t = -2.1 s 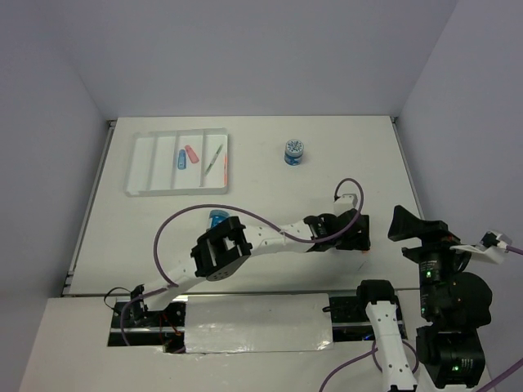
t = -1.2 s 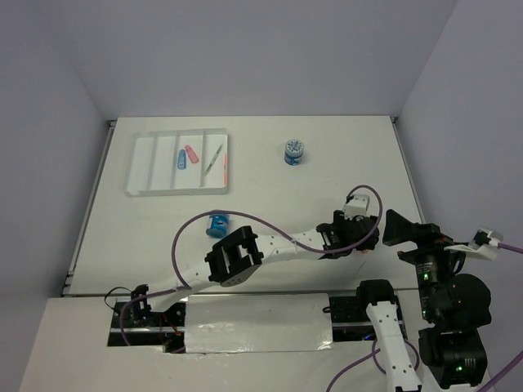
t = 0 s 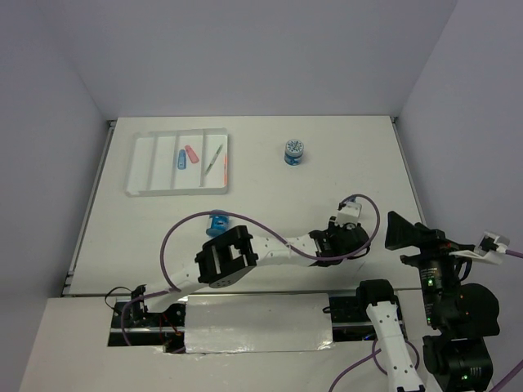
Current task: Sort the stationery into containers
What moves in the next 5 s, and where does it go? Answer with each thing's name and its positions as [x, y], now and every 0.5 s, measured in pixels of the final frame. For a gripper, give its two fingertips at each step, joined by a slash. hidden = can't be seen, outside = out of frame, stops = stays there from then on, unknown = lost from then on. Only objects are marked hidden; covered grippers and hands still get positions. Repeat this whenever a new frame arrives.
orange highlighter: hidden hidden hidden hidden [233, 192] [235, 192] [235, 192] [235, 192] [240, 195] [242, 196] [199, 155]
robot's left gripper: [336, 237]/[349, 240] [320, 241]/[333, 246] [310, 246]/[316, 249] [248, 186]/[255, 186] [184, 152]/[184, 152] [214, 154]/[236, 155] [231, 180]/[250, 186] [231, 188]/[247, 193] [239, 194]/[247, 197] [241, 193]/[248, 195] [179, 148]/[187, 147]
robot's right gripper: [393, 210]/[418, 221] [390, 210]/[415, 221] [387, 210]/[411, 219] [383, 209]/[407, 217] [377, 205]/[400, 214] [366, 201]/[388, 209] [361, 202]/[383, 208] stops

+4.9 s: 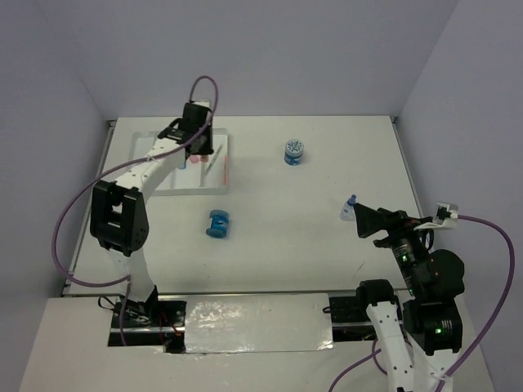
orange highlighter: [204, 151] [183, 166] [190, 170] hidden [190, 170] stops
clear bottle with blue cap: [348, 207] [348, 207] [348, 207] [348, 207] [348, 207] [346, 209] [340, 209] [310, 203] [295, 207] [295, 214] [295, 215]
robot's left gripper: [202, 150]/[210, 150] [168, 160]/[186, 157] [179, 161]/[206, 157] [202, 190]/[231, 193] [172, 200]/[203, 203] [175, 210]/[205, 215] [192, 207]/[220, 212] [266, 212]/[281, 232] [287, 202]/[298, 224] [293, 217]/[297, 228] [293, 215]/[298, 228]
robot's right gripper: [357, 202]/[379, 207] [356, 202]/[378, 206] [341, 193]/[362, 203] [344, 188]/[367, 198] [342, 192]/[359, 198] [350, 195]/[359, 198] [350, 195]/[355, 197] [311, 177]/[316, 177] [292, 198]/[297, 197] stops

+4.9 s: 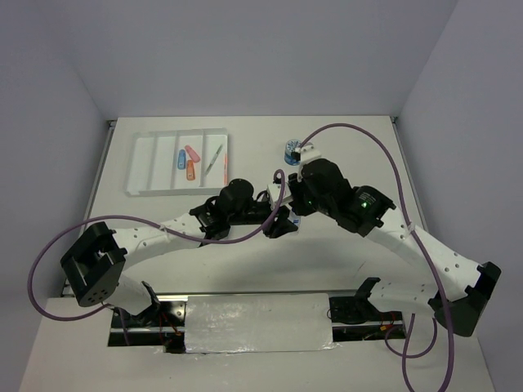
clear bottle with blue cap: [295, 216] [294, 215] [295, 216] [274, 191] hidden hidden hidden hidden hidden hidden hidden
robot's left gripper: [293, 216]/[298, 229] [294, 216]/[298, 227] [295, 215]/[298, 225] [274, 198]/[281, 206] [158, 130]/[168, 125] [132, 133]/[140, 127] [127, 130]/[135, 126] [128, 132]/[136, 128] [132, 140]/[140, 135] [129, 146]/[137, 141] [129, 154]/[137, 149]
robot's right gripper: [290, 201]/[295, 199] [288, 202]/[293, 200] [282, 200]/[309, 191] [306, 180]/[334, 178] [306, 193]/[331, 190] [295, 206]/[318, 200] [292, 209]/[313, 201] [289, 211]/[310, 202] stops

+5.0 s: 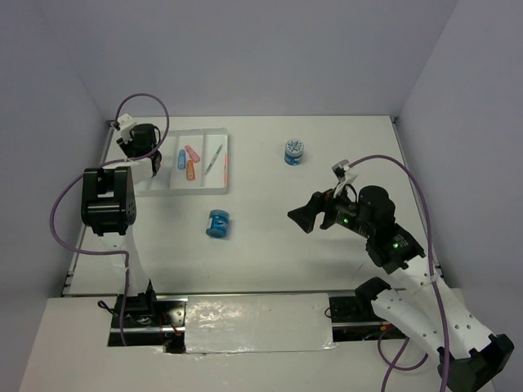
clear bottle with blue cap: hidden hidden hidden hidden hidden [148, 150] [144, 151] [138, 151] stops
robot's left gripper: [129, 154]/[137, 149] [128, 159]/[137, 153] [125, 161]/[141, 150] [133, 136]/[155, 123] [131, 132]/[155, 114] [180, 151]/[208, 143] [207, 197]/[235, 199] [207, 214]/[234, 217] [205, 220]/[231, 222] [207, 227]/[227, 228] [196, 202]/[218, 200]

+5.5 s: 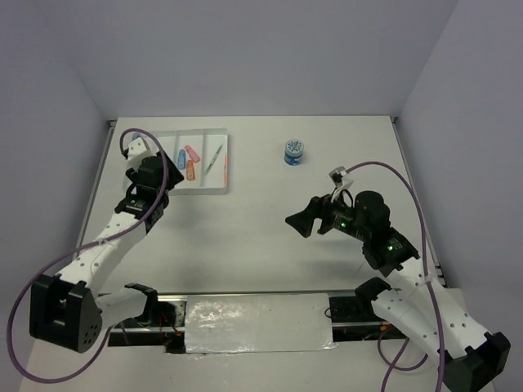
blue jar with patterned lid: hidden hidden [225, 184] [233, 198] [241, 207] [249, 205] [257, 203] [260, 201] [262, 198] [263, 193] [238, 167]
robot's left gripper: [154, 178]/[173, 167] [169, 149]/[187, 142] [230, 177]/[236, 197] [243, 192]/[244, 220] [251, 197]/[250, 226] [253, 196]/[253, 225] [249, 183]/[255, 218] [252, 184]/[261, 217] [261, 184]/[269, 211] [261, 182]/[270, 206] [237, 163]/[254, 178]
robot's right gripper: [286, 218]/[305, 209] [278, 221]/[294, 213] [275, 211]/[280, 211] [270, 209]/[261, 219] [257, 201]/[248, 212] [248, 203]/[244, 212] [259, 200]/[267, 203] [263, 197]/[277, 199] [261, 196]/[277, 197] [259, 193]/[278, 194] [296, 167]/[314, 174]

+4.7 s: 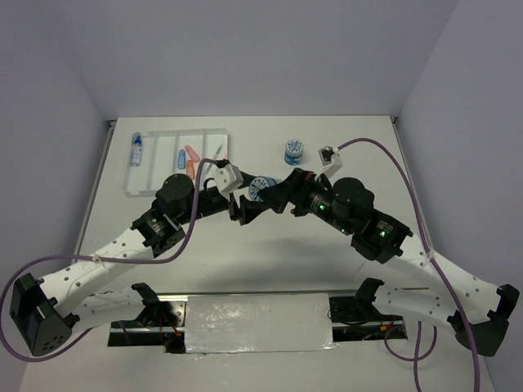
blue jar with patterned lid: [264, 190] [225, 154] [173, 134] [160, 126] [163, 132] [165, 140] stops
robot's left gripper: [260, 179]/[271, 202] [217, 153]/[237, 162] [145, 133]/[162, 123] [145, 121]/[162, 112] [149, 133]/[166, 125] [154, 146]/[170, 138] [153, 149]/[174, 138] [171, 165]/[196, 154] [208, 194]/[234, 193] [210, 207]/[236, 210] [209, 218]/[235, 223]
robot's right gripper: [259, 192]/[280, 192] [302, 170]/[319, 178] [304, 179]/[321, 182] [297, 182]/[315, 184] [293, 182]/[311, 184] [293, 182]/[310, 184] [289, 181]/[307, 184] [287, 171]/[310, 176] [298, 160]/[323, 166] [285, 149]/[309, 149] [287, 151]/[308, 148]

